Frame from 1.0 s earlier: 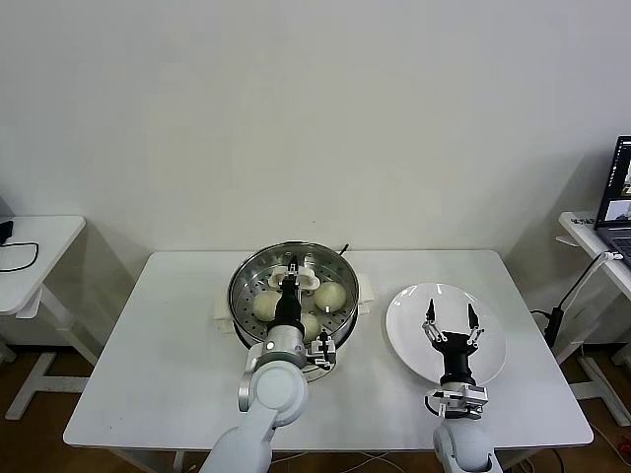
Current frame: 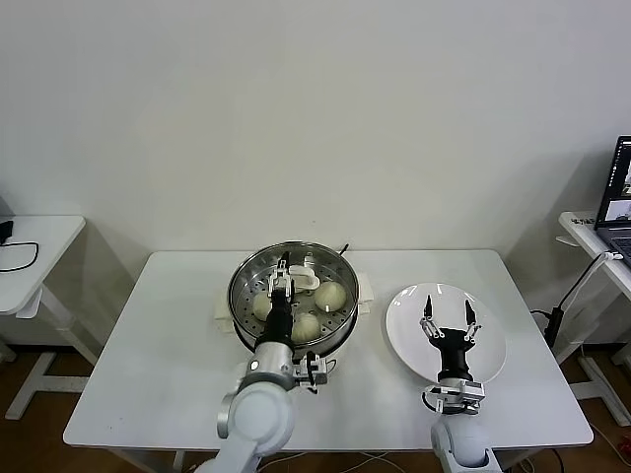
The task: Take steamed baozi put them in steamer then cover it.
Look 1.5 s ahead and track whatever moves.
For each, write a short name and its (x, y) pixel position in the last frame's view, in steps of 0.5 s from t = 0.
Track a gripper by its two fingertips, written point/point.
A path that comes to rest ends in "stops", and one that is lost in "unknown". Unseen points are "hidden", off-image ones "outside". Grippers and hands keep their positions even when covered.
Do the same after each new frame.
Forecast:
robot's left gripper: (288, 250)/(293, 277) (259, 247)/(280, 277) (188, 252)/(234, 267) (158, 277)/(204, 283)
robot's right gripper: (470, 301)/(431, 296) (467, 303)/(429, 299) (460, 310)/(422, 307) (449, 317)/(412, 315)

